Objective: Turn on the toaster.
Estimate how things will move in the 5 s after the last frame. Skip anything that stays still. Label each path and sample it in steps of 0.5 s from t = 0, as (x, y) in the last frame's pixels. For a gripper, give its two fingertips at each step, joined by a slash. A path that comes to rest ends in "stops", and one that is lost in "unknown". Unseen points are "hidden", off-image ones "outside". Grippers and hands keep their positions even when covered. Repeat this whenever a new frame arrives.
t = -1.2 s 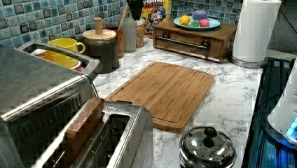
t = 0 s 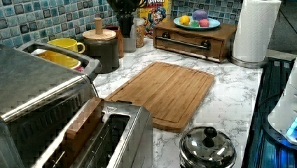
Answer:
brown wooden toast block: (84, 129) (84, 129) (84, 129) (84, 129) (84, 129) (84, 129) (84, 134) (84, 139) (83, 142) (82, 146) (81, 149)
black robot gripper: (127, 37)/(129, 36) (130, 53)/(131, 52) (130, 53)/(131, 52) (133, 64)/(134, 62) (132, 73)/(133, 71) (125, 86)/(127, 84) (123, 104)/(125, 102) (124, 113)/(126, 111) (123, 116)/(124, 114) (121, 121)/(122, 119) (120, 124)/(121, 122)

